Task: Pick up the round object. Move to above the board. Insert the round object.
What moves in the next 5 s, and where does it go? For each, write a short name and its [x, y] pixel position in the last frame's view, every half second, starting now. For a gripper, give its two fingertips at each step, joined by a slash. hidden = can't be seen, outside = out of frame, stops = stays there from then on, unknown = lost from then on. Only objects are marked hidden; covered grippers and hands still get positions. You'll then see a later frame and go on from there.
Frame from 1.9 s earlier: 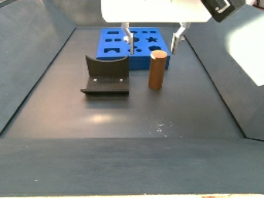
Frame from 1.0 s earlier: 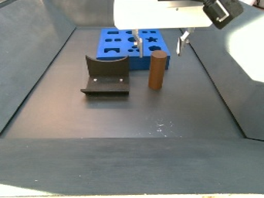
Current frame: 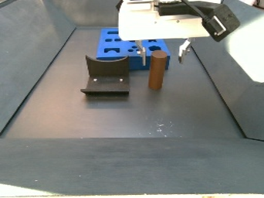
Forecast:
brown cylinder: [157, 70] [157, 70] [157, 70] [160, 70] [161, 67] [161, 68] [163, 50] [166, 25] [170, 1] [164, 1] [157, 1]
gripper: [147, 64]/[178, 62] [147, 65]/[178, 63] [145, 69]/[176, 68] [154, 69]/[167, 68] [155, 66]/[169, 66] [154, 65]/[168, 65] [156, 45]/[171, 45] [158, 19]/[175, 19] outside outside outside

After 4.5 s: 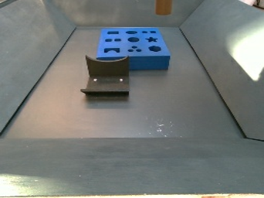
brown cylinder: [164, 1] [157, 1] [150, 1] [144, 2] [138, 6] [132, 11] [128, 15] [130, 18] [132, 21] [134, 24] [135, 24]
gripper: outside outside outside outside [134, 2]/[145, 2] [122, 11]/[133, 11] [122, 12]/[132, 13] [124, 17]/[135, 18] [126, 19]/[137, 20] [129, 21]/[140, 22] [130, 21]/[140, 22]

